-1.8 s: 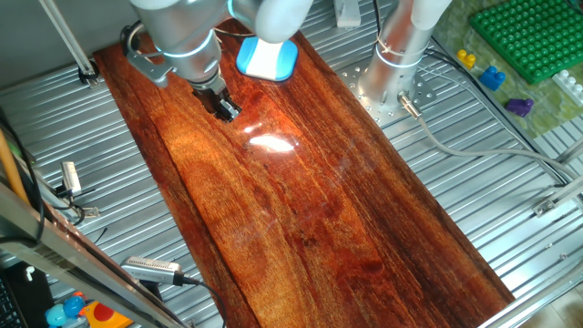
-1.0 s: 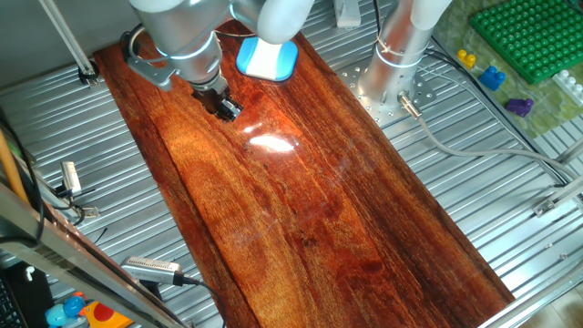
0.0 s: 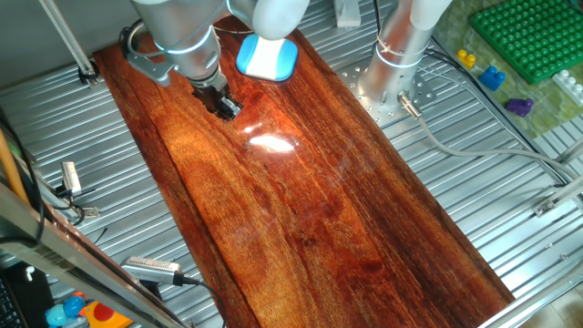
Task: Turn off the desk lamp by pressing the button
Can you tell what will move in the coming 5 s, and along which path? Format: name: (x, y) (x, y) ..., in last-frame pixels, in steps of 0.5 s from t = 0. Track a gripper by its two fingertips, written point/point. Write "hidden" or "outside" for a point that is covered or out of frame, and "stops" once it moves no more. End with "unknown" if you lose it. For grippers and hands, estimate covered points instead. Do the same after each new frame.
gripper: (227, 120)/(227, 120) (237, 112)/(237, 112) (251, 107)/(251, 107) (266, 102)/(266, 102) (276, 99)/(276, 99) stops

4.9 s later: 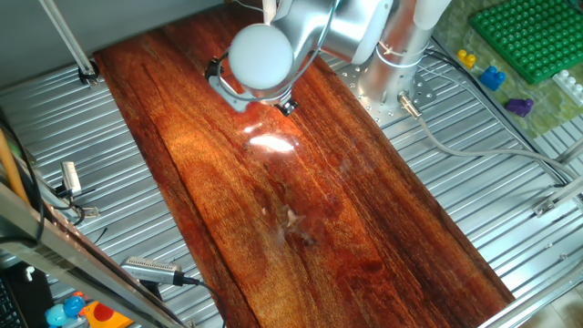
gripper: (276, 100)/(276, 100) (269, 84)/(269, 84) (260, 69)/(260, 69) (259, 66)/(259, 66) (258, 66)/(258, 66) (256, 64)/(256, 64) stops

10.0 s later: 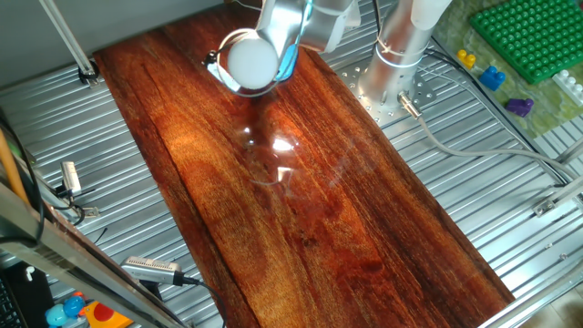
gripper: (260, 62)/(260, 62) (260, 64)/(260, 64) (260, 64)/(260, 64) (261, 64)/(261, 64) (260, 64)/(260, 64) (261, 63)/(261, 63) (261, 63)/(261, 63) (261, 64)/(261, 64) (260, 61)/(260, 61) (248, 61)/(248, 61) (226, 66)/(226, 66)

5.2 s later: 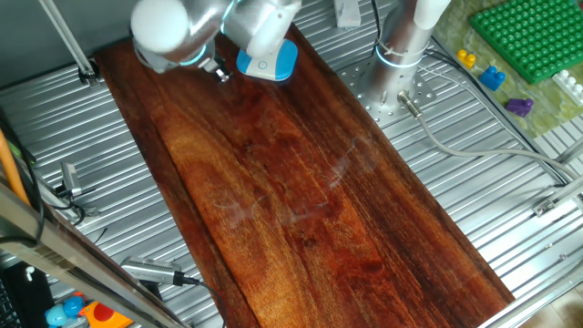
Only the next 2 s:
gripper: (221, 68)/(221, 68) (214, 73)/(214, 73) (207, 79)/(207, 79) (205, 86)/(205, 86) (206, 94)/(206, 94)

